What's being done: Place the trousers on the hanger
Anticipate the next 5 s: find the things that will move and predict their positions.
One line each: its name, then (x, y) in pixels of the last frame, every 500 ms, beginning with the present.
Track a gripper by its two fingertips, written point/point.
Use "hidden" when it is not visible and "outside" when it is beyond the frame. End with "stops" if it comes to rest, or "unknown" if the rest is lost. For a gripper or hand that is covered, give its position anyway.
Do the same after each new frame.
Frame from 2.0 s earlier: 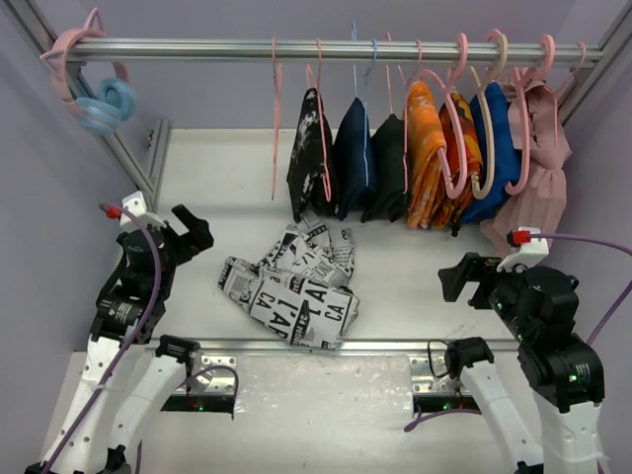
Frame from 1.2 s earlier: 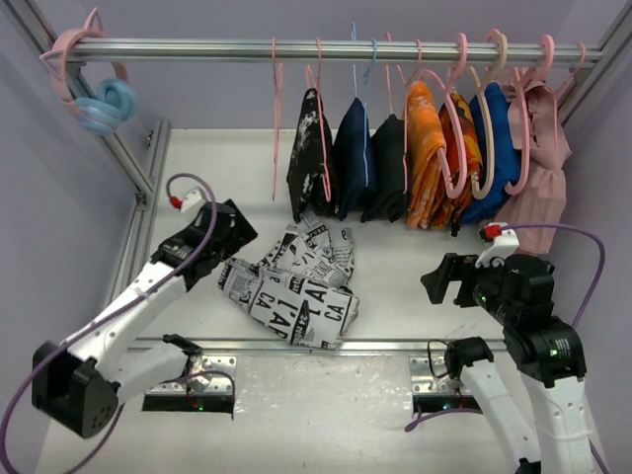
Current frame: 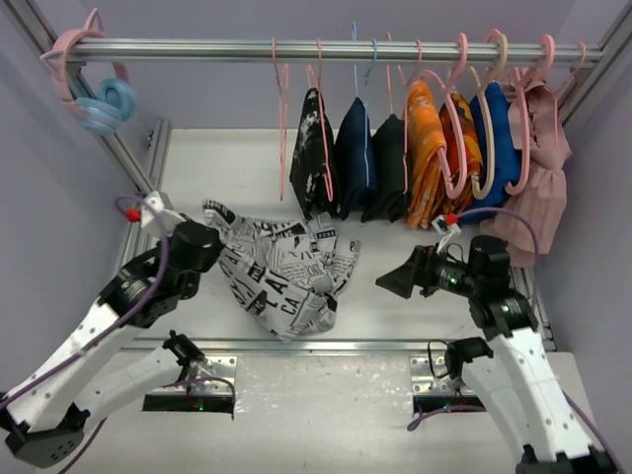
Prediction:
newspaper-print trousers: (284, 269) (250, 269) (234, 275) (246, 280) (268, 275) (302, 269) (317, 270) (306, 304) (298, 298) (293, 282) (292, 263)
robot's left gripper: (213, 232)/(213, 232) (182, 212)/(182, 212) (139, 193)/(139, 193) (135, 192)/(135, 192) (141, 190)/(141, 190) (187, 190)/(187, 190) (189, 195)/(189, 195) (163, 211)/(163, 211) (133, 208)/(133, 208) (137, 174)/(137, 174) (153, 212)/(153, 212)
robot's right gripper: (376, 280)/(393, 276) (315, 307)/(333, 302) (293, 309)/(307, 302) (324, 309)/(324, 309) (361, 288)/(361, 288) (413, 262)/(413, 262) (422, 268)/(423, 268) (391, 297)/(426, 283) (370, 336)/(395, 321) (387, 279)/(387, 279) (390, 281)/(407, 276)

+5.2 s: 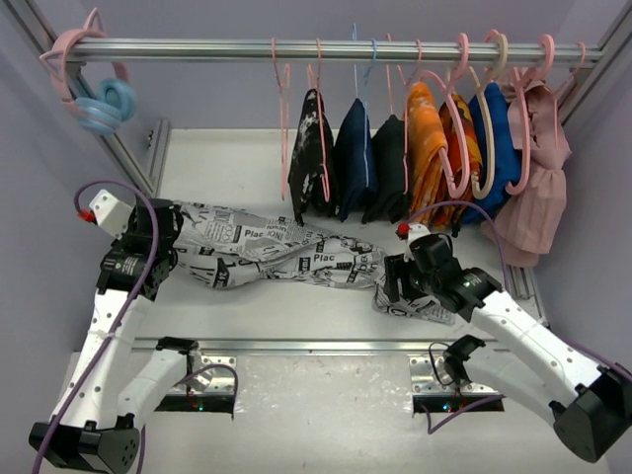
newspaper-print trousers: (291, 257) (294, 267) (298, 268) (298, 268) (299, 269) (301, 270) (304, 270) (307, 275) (307, 281) (299, 289) (286, 305)
robot's left gripper: (150, 235)/(150, 235) (124, 229)/(124, 229) (126, 219)/(126, 219) (127, 216)/(127, 216) (128, 214)/(128, 214) (128, 214)/(128, 214) (138, 215)/(138, 215) (126, 225)/(126, 225) (138, 232)/(138, 232) (106, 226)/(106, 226) (88, 238)/(88, 238)
robot's right gripper: (385, 290)/(407, 284) (382, 294)/(403, 288) (403, 276)/(403, 276) (420, 263)/(420, 263) (424, 261)/(424, 261) (433, 269)/(433, 269) (443, 271)/(443, 271) (447, 278)/(457, 276) (393, 269)/(413, 264) (383, 295)/(394, 293) (369, 301)/(382, 297)

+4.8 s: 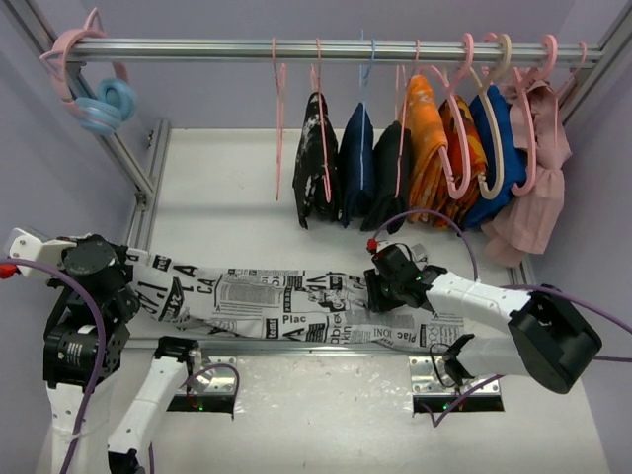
robot's left gripper: (95, 237)/(95, 237) (88, 239)/(88, 239) (112, 232)/(112, 232) (120, 229)/(120, 229) (122, 227)/(122, 227) (124, 228)/(124, 228) (106, 237)/(106, 237) (75, 261)/(75, 261) (78, 260)/(78, 260) (100, 247)/(100, 247) (121, 235)/(121, 235)
robot's right gripper: (370, 306)/(381, 303) (374, 280)/(397, 275) (397, 284)/(414, 286) (410, 278)/(430, 283) (417, 290)/(417, 290) (449, 260)/(449, 260) (418, 260)/(432, 260) (430, 278)/(436, 278) (418, 288)/(422, 289) (431, 292)/(431, 292) (436, 285)/(436, 285)

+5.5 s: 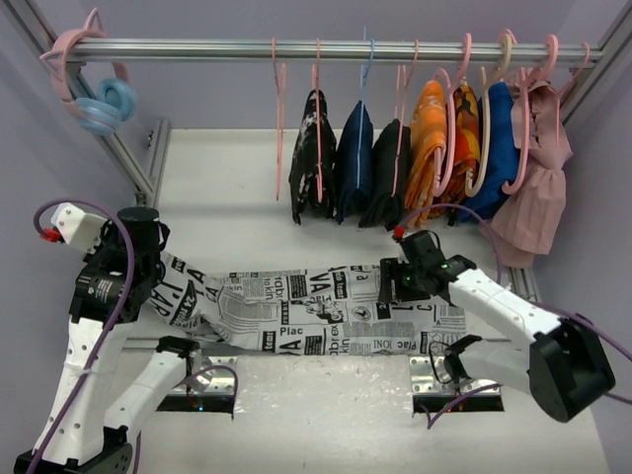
newspaper-print trousers: (301, 306) (301, 306) (301, 304) (296, 297) (294, 293) (294, 290) (282, 304) (278, 305) stops
robot's left gripper: (125, 235)/(125, 235) (123, 236)/(123, 236) (121, 237)/(121, 237) (119, 233)/(119, 233) (130, 239)/(130, 239) (106, 254)/(106, 254) (89, 267)/(90, 265) (106, 272)/(127, 239) (183, 284)/(206, 259) (190, 288)/(211, 260) (187, 289)/(208, 262)
robot's right gripper: (381, 299)/(402, 298) (392, 314)/(392, 314) (397, 301)/(397, 301) (406, 259)/(406, 259) (414, 261)/(414, 261) (428, 264)/(428, 264) (428, 273)/(428, 273) (414, 271)/(440, 265) (420, 281)/(438, 281) (381, 300)/(399, 296) (410, 271)/(436, 274)

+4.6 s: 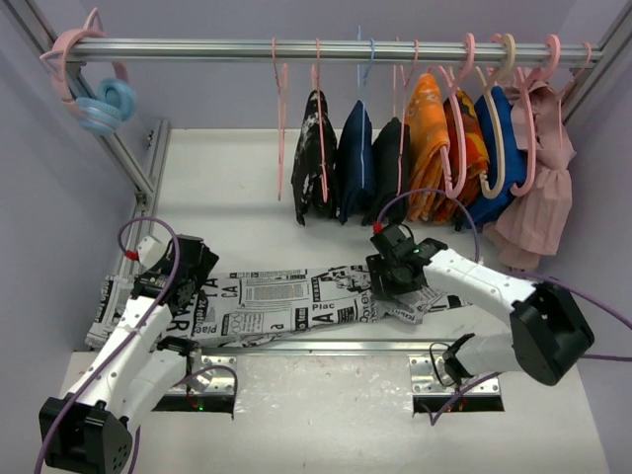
robot's left gripper: (188, 288)/(208, 261) (187, 288)/(208, 261) (187, 286)/(210, 260) (188, 285)/(211, 260) (191, 285)/(214, 260) (190, 285)/(214, 261) (188, 284)/(212, 259) (189, 270)/(214, 245) (199, 262)/(227, 242) stops
robot's right gripper: (379, 295)/(401, 291) (420, 272)/(447, 277) (426, 276)/(449, 284) (436, 278)/(456, 288) (433, 288)/(435, 289) (443, 279)/(443, 279) (479, 287)/(479, 287) (439, 264)/(461, 275) (414, 288)/(421, 289) (417, 273)/(417, 273) (409, 277)/(425, 279)

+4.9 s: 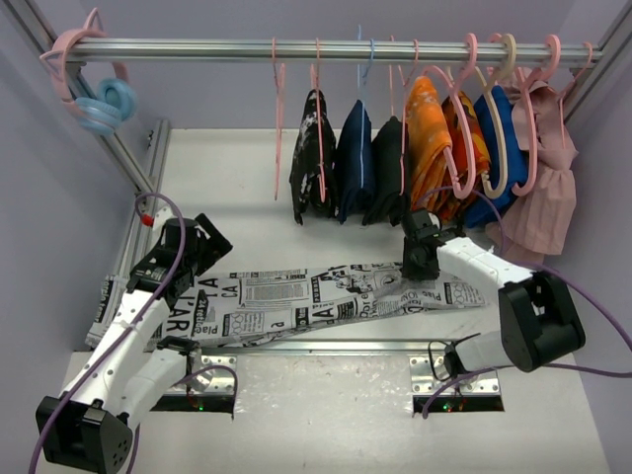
newspaper-print trousers: (284, 301) (284, 302) (284, 302) (300, 297) (322, 291) (324, 290) (324, 290) (324, 289) (325, 284) stops
robot's left gripper: (198, 263)/(226, 243) (188, 265)/(216, 242) (193, 281)/(217, 255) (217, 283)/(242, 262) (230, 253)/(257, 235) (160, 282)/(173, 250) (153, 321)/(160, 287) (162, 300)/(165, 293) (186, 221)/(188, 219) (162, 254)/(167, 245) (148, 289)/(161, 256)
robot's right gripper: (409, 276)/(422, 277) (412, 288)/(435, 290) (363, 289)/(392, 284) (392, 279)/(421, 292) (409, 279)/(438, 294) (366, 289)/(392, 283) (363, 293)/(388, 286) (362, 294)/(387, 286) (367, 293)/(393, 285) (368, 295)/(395, 288) (363, 302)/(391, 293)

